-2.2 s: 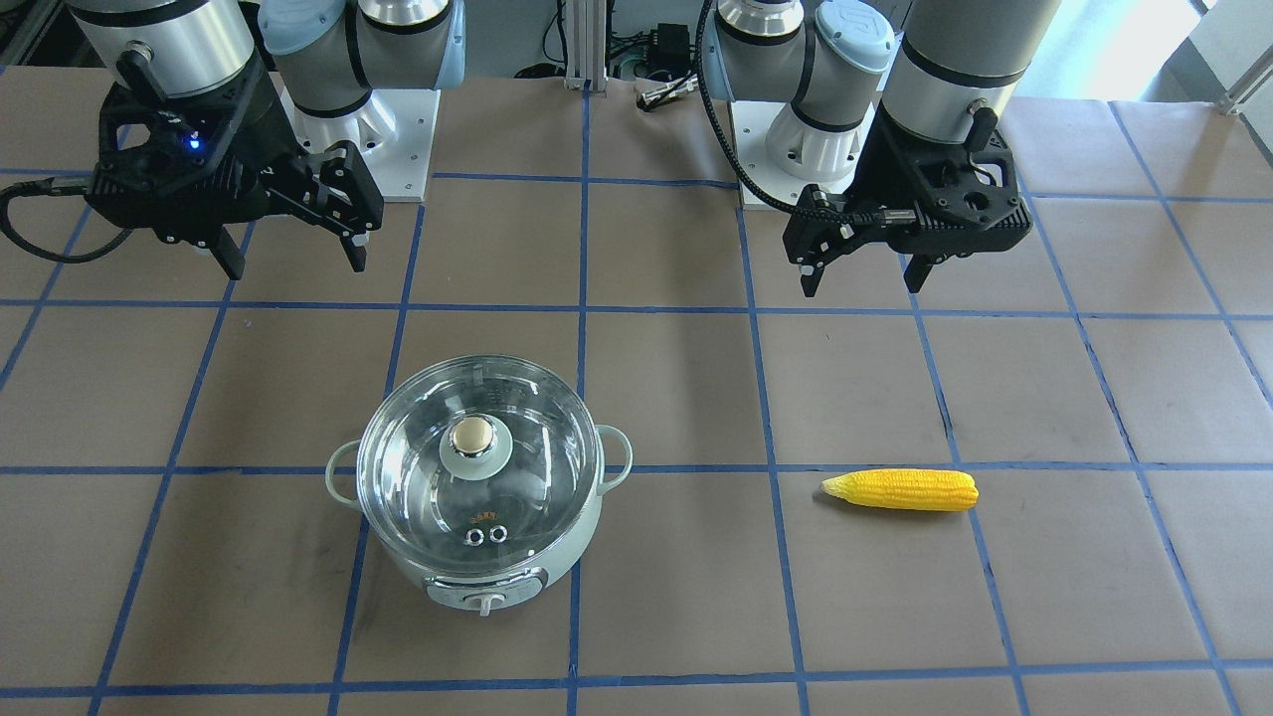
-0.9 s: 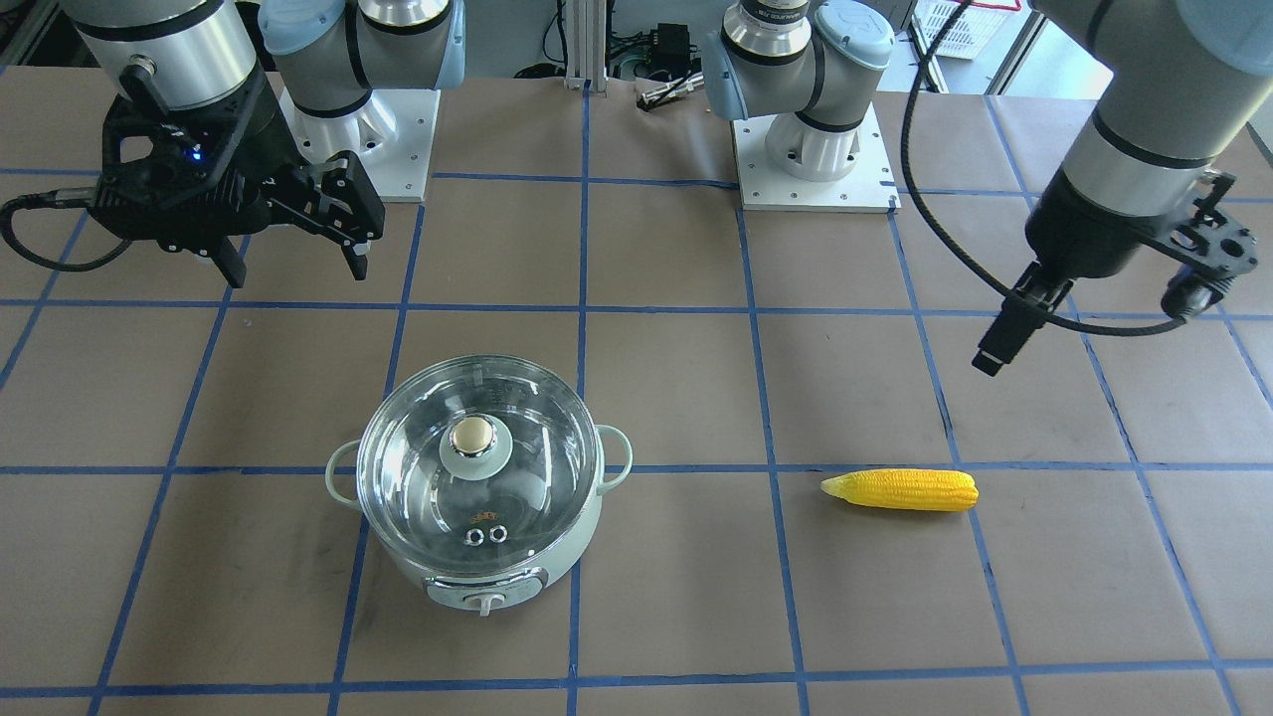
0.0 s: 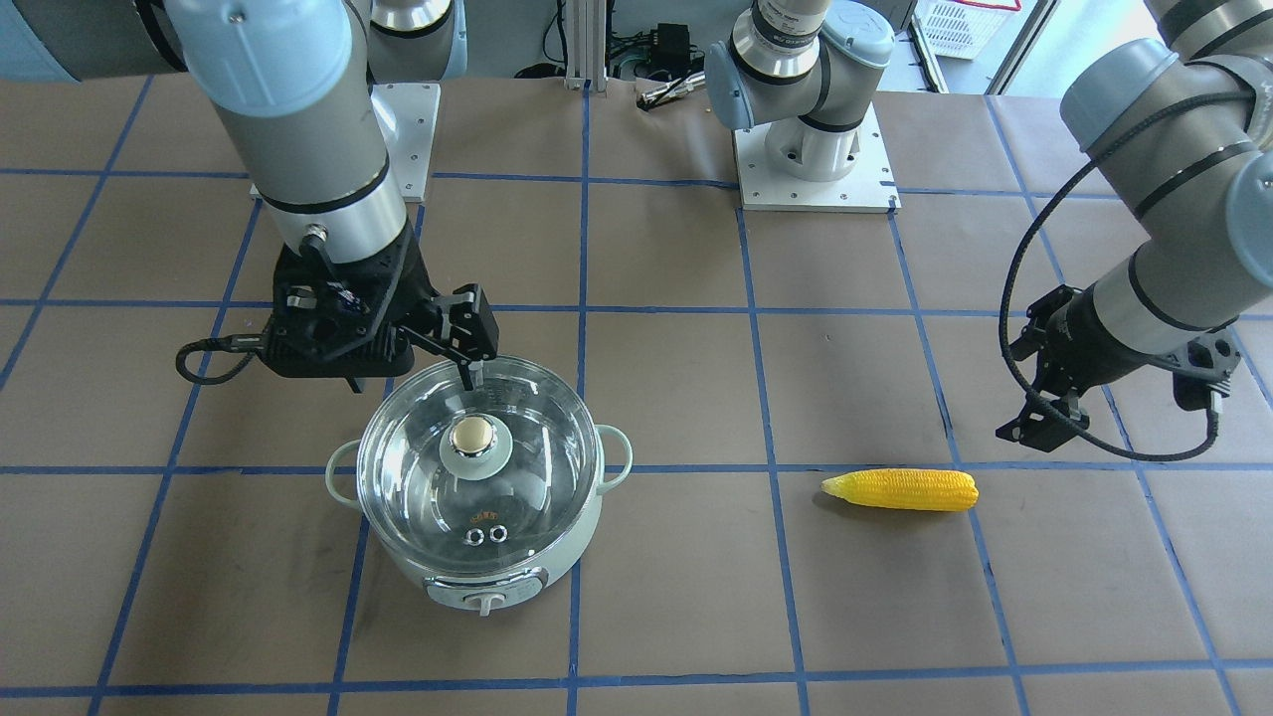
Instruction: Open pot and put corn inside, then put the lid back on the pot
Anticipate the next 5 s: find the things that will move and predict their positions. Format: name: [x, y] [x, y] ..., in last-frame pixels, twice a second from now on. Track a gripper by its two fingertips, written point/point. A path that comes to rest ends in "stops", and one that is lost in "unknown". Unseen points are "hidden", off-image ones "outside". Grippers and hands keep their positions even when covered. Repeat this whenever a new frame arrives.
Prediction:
glass pot lid with knob: [479, 461] [479, 461] [479, 461] [479, 461] [479, 461] [477, 459] [427, 442] [306, 403] [184, 364] [155, 350] [131, 338]
yellow corn cob: [903, 489] [903, 489] [903, 489] [903, 489] [903, 490] [898, 493] [888, 487] [870, 466] [852, 444] [700, 474] [544, 505]
robot's left gripper: [1002, 362]/[997, 435] [959, 375]/[950, 445] [940, 395]/[933, 464] [931, 442]/[935, 513] [929, 463]/[934, 533] [920, 465]/[923, 534] [916, 482]/[918, 515] [927, 453]/[931, 478] [863, 435]/[867, 461] [713, 462]/[708, 485] [575, 500]/[565, 521]
robot's right gripper: [477, 390]/[378, 391] [514, 422]/[424, 419] [519, 439]/[431, 436] [519, 443]/[433, 440] [511, 447]/[440, 444] [498, 448]/[451, 448] [488, 442]/[439, 442] [381, 401]/[324, 405] [198, 336]/[135, 344] [176, 317]/[111, 327] [154, 313]/[89, 323]

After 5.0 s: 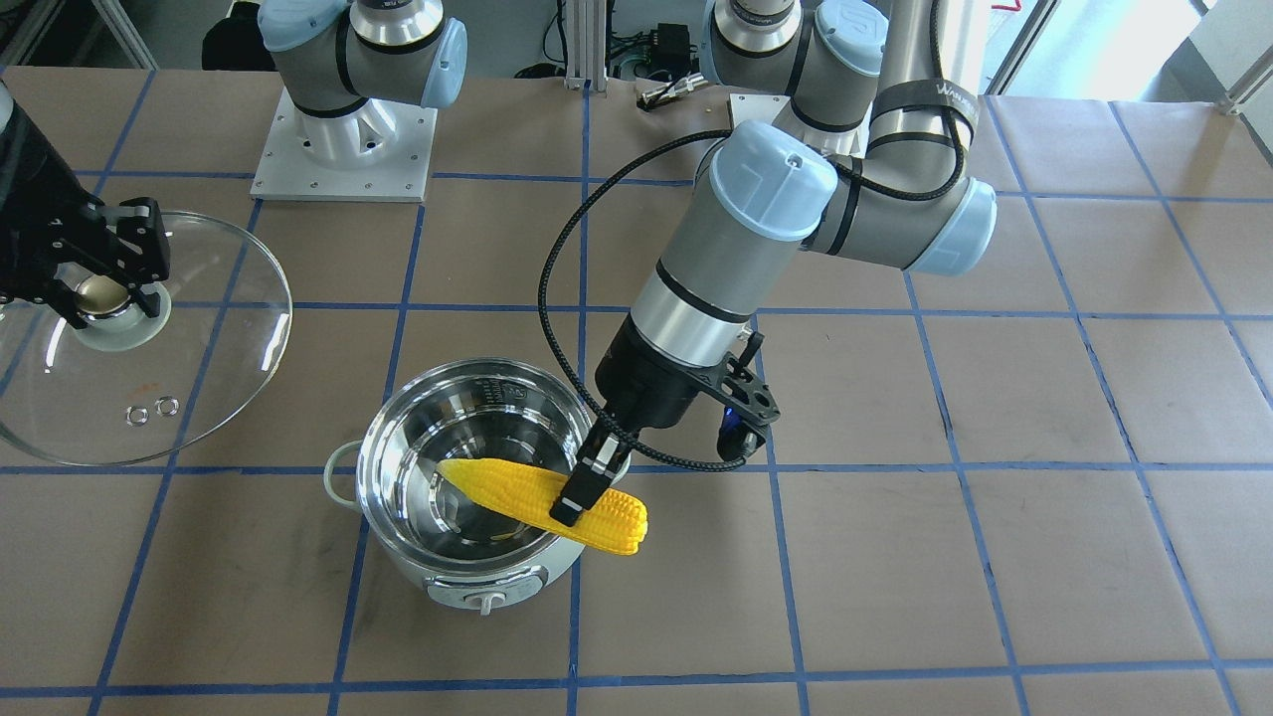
glass pot lid with knob: [131, 338] [130, 338] [127, 333] [124, 326] [130, 324] [214, 362] [298, 399] [384, 427] [470, 451] stops
yellow corn cob: [545, 505] [486, 486] [476, 488] [479, 496] stops
robot's left gripper: [576, 500]/[566, 520] [503, 481]/[491, 501] [494, 469]/[481, 490] [493, 443]/[473, 478] [502, 417]/[468, 472] [545, 426]/[481, 457] [756, 426]/[685, 438] [967, 357]/[874, 373] [985, 328]/[890, 346] [963, 313]/[871, 328] [959, 309]/[868, 323]
robot's right gripper: [154, 313]/[89, 323] [151, 312]/[85, 322] [150, 311]/[85, 321] [148, 301]/[82, 313] [145, 296]/[81, 307] [166, 307]/[103, 316] [284, 367]/[223, 373] [447, 421]/[394, 422] [495, 442]/[445, 442] stops

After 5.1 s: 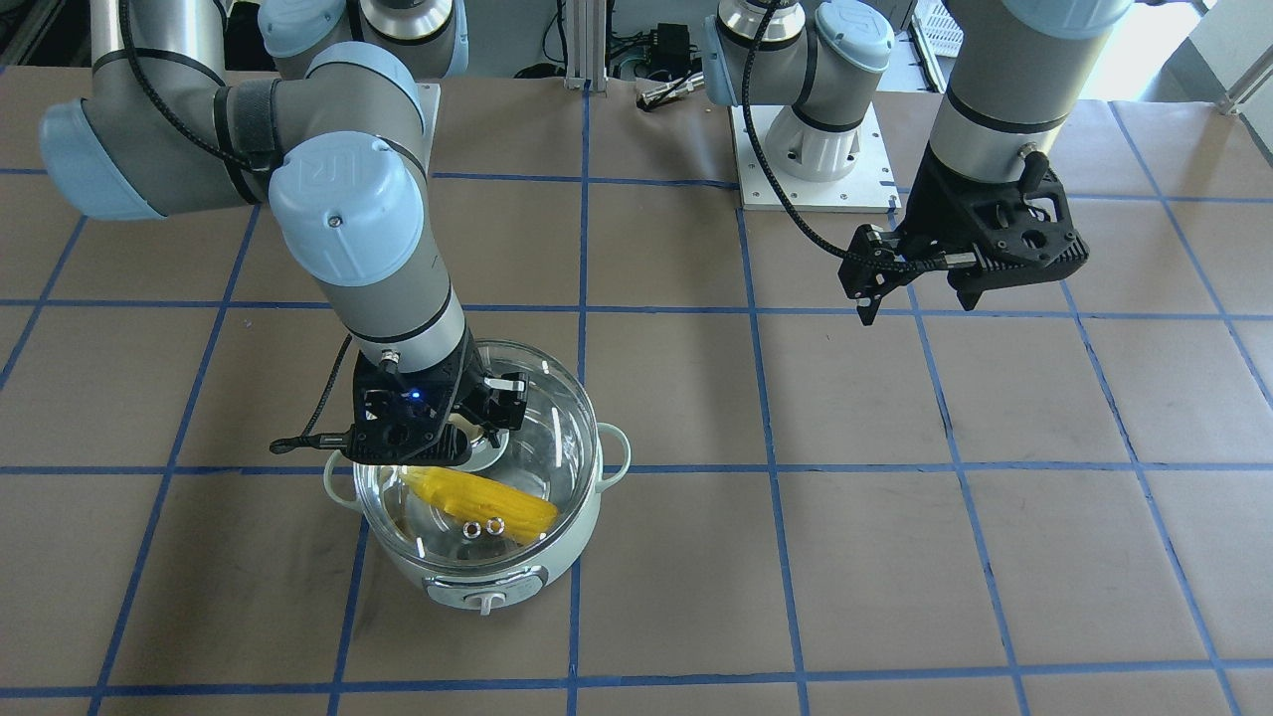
robot's left gripper: [959, 305]/[867, 320] [953, 298]/[862, 312] [955, 289]/[862, 301] [944, 290]/[852, 300] [929, 294]/[839, 301] stops
robot's right gripper: [497, 439]/[449, 439] [497, 437]/[450, 437] [498, 436]/[451, 436] [496, 446]/[449, 446] [498, 453]/[447, 453] [501, 455]/[421, 455] [340, 388]/[231, 394] [245, 278]/[127, 281] [319, 263]/[202, 268] stops

